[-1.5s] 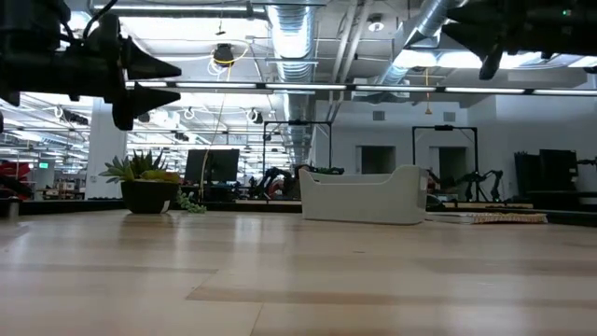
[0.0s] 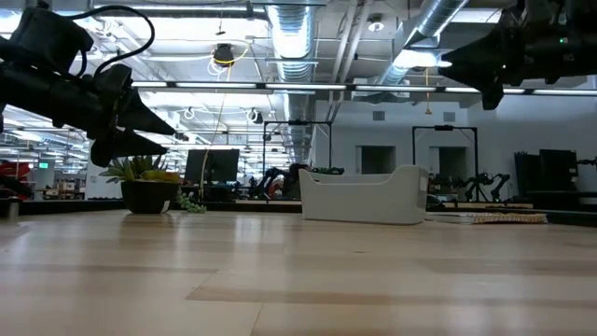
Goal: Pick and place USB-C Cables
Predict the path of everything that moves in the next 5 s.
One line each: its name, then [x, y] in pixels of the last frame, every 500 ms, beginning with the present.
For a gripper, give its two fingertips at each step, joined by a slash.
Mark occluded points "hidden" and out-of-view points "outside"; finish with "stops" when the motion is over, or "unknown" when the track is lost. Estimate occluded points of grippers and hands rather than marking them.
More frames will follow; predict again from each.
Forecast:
robot's right gripper: [439, 59]/[437, 72] [443, 92]/[441, 103] [450, 117]/[448, 126] [452, 122]/[450, 130] stops

